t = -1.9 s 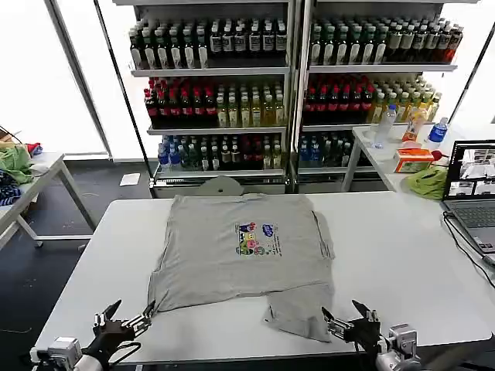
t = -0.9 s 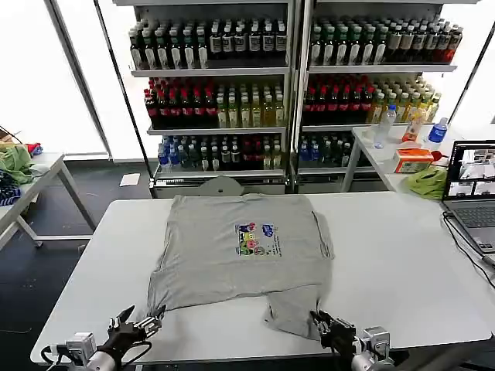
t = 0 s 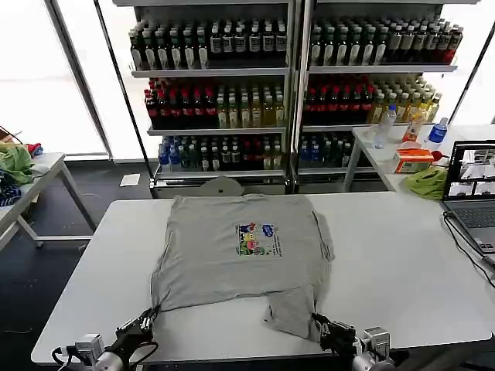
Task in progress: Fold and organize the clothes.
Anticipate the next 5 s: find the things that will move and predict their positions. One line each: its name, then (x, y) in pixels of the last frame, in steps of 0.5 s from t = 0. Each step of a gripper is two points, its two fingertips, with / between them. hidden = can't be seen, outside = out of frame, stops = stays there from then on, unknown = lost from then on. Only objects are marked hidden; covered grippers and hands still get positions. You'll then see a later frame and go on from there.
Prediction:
gray printed shirt: (244, 255) (243, 257) (242, 256) (244, 246) (242, 235) (241, 233) (241, 233) (241, 233) (241, 233) (241, 235) (241, 245)
robot's left gripper: (159, 311)/(160, 311) (153, 305)/(154, 305) (147, 290)/(148, 290) (150, 266)/(151, 266) (160, 247)/(160, 247) (155, 242)/(177, 243) (143, 240)/(165, 241) (148, 255)/(171, 256) (163, 264)/(166, 264) (165, 267)/(165, 267) (160, 276)/(161, 276)
robot's right gripper: (313, 318)/(313, 318) (315, 316)/(315, 316) (312, 298)/(312, 298) (314, 261)/(314, 261) (307, 230)/(307, 230) (289, 226)/(311, 222) (297, 225)/(321, 221) (308, 253)/(331, 249) (318, 260)/(318, 260) (315, 265)/(315, 265) (319, 269)/(319, 269)

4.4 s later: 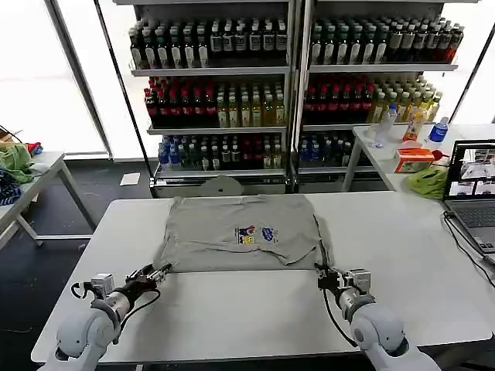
gray printed shirt: (241, 233) (241, 243) (241, 253) (240, 262) (239, 265) (237, 268) stops
robot's left gripper: (164, 267)/(164, 267) (162, 273)/(162, 273) (152, 293)/(152, 293) (136, 307)/(136, 307) (116, 314)/(144, 316) (105, 294)/(133, 298) (114, 263)/(137, 267) (129, 242)/(150, 244) (145, 231)/(164, 232) (150, 230)/(169, 231) (155, 229)/(171, 229)
robot's right gripper: (316, 264)/(316, 264) (318, 268)/(318, 268) (322, 281)/(322, 281) (322, 309)/(322, 309) (309, 311)/(335, 301) (307, 266)/(330, 257) (300, 215)/(321, 208) (292, 204)/(311, 199) (285, 209)/(295, 207) (284, 215)/(284, 215) (280, 215)/(280, 215)

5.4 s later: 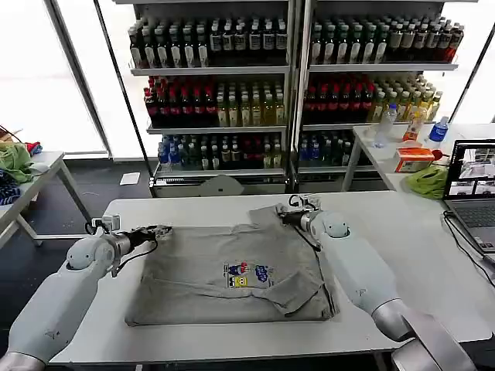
gray printed shirt: (236, 271) (236, 270) (236, 270) (235, 269) (234, 274) (233, 285) (235, 291) stops
robot's left gripper: (164, 231)/(165, 231) (167, 233)/(167, 233) (164, 228)/(165, 228) (158, 221)/(159, 221) (150, 230)/(150, 230) (149, 256)/(150, 256) (144, 287)/(167, 292) (129, 278)/(155, 282) (120, 282)/(148, 280) (138, 288)/(164, 284) (150, 297)/(164, 294)
robot's right gripper: (280, 215)/(280, 215) (277, 215)/(277, 215) (281, 204)/(281, 204) (289, 200)/(289, 200) (298, 220)/(298, 220) (303, 250)/(303, 250) (294, 278)/(318, 269) (307, 263)/(332, 252) (327, 245)/(353, 234) (334, 240)/(360, 229) (336, 240)/(362, 228)

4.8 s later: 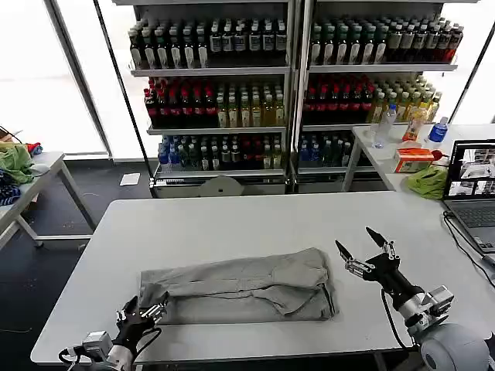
gray printed shirt: (237, 291) (238, 291) (233, 291) (201, 290) (151, 288) (166, 288) (181, 292) stops
robot's left gripper: (141, 295)/(167, 291) (161, 297)/(161, 297) (158, 296)/(158, 296) (114, 285)/(114, 285) (52, 259)/(52, 259) (119, 244)/(120, 244) (185, 268)/(185, 268) (203, 276)/(214, 278) (196, 272)/(221, 276) (167, 258)/(193, 260) (134, 279)/(160, 278)

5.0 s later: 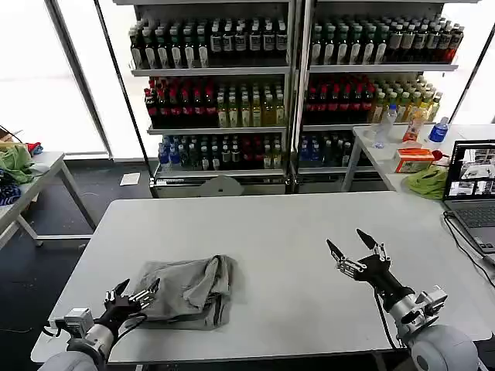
gray printed shirt: (184, 294) (183, 293) (182, 293) (175, 293) (102, 283) (36, 267) (103, 279) (139, 284) (167, 288) (179, 290) (179, 291)
robot's left gripper: (134, 279)/(160, 278) (145, 289)/(149, 289) (153, 288)/(153, 288) (140, 281)/(140, 281) (71, 264)/(71, 264) (22, 238)/(22, 238) (124, 267)/(125, 267) (193, 274)/(218, 274) (218, 255)/(240, 253) (167, 229)/(189, 224) (139, 229)/(162, 223)
robot's right gripper: (327, 240)/(353, 230) (325, 238)/(351, 229) (325, 238)/(351, 229) (323, 236)/(348, 227) (318, 233)/(344, 224) (322, 230)/(347, 221) (325, 231)/(351, 222) (310, 244)/(335, 237) (277, 258)/(300, 251) (224, 273)/(246, 267) (215, 287)/(215, 287)

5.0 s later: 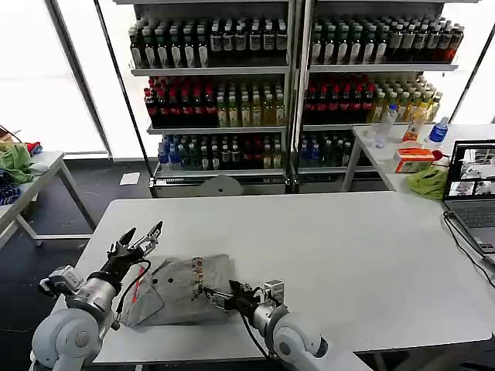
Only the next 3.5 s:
gray printed shirt: (179, 291) (175, 291) (206, 287) (240, 281) stops
robot's left gripper: (139, 229)/(162, 223) (127, 232)/(150, 226) (127, 232)/(150, 225) (128, 234)/(150, 227) (128, 237)/(151, 231) (126, 244)/(150, 239) (120, 246)/(147, 242) (115, 247)/(146, 246)
robot's right gripper: (215, 287)/(215, 287) (216, 286)/(216, 286) (242, 277)/(242, 277) (270, 271)/(292, 264) (287, 251)/(310, 242) (314, 235)/(340, 228) (337, 249)/(364, 243) (333, 256)/(360, 248)

